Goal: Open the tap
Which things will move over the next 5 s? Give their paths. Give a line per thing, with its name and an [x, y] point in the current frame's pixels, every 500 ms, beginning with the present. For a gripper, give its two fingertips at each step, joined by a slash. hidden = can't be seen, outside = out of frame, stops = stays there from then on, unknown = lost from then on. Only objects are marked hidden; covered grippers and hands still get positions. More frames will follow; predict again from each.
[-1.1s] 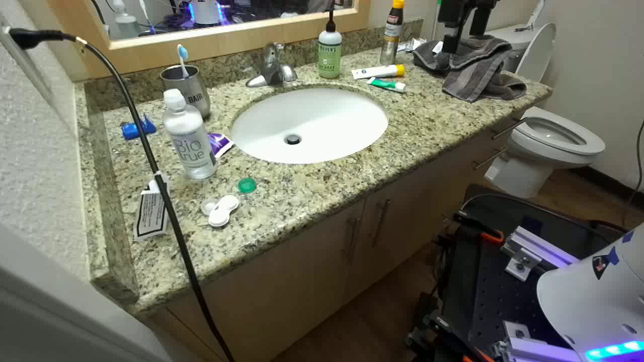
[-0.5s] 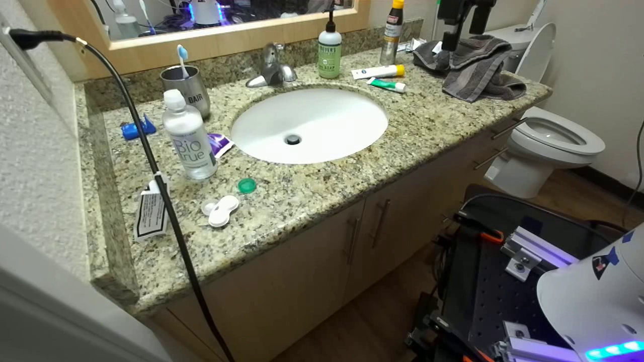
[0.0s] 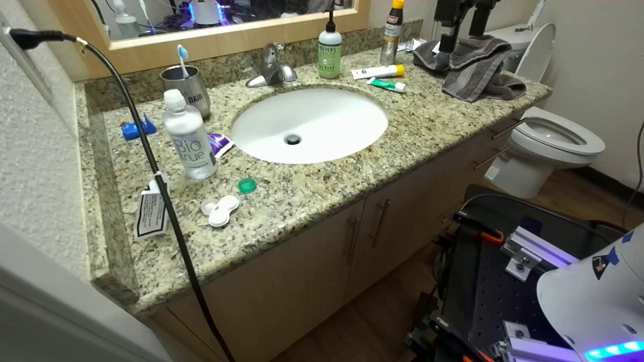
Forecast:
black robot gripper: [445, 51]/[475, 36] [389, 51]/[425, 39] [332, 31]/[372, 22] [322, 38]/[362, 29] [293, 52]/[333, 47] [284, 51]/[321, 47] [283, 49]/[319, 46] [273, 47]/[309, 47] [270, 49]/[302, 51] [271, 50]/[290, 52] [269, 36]/[282, 39]

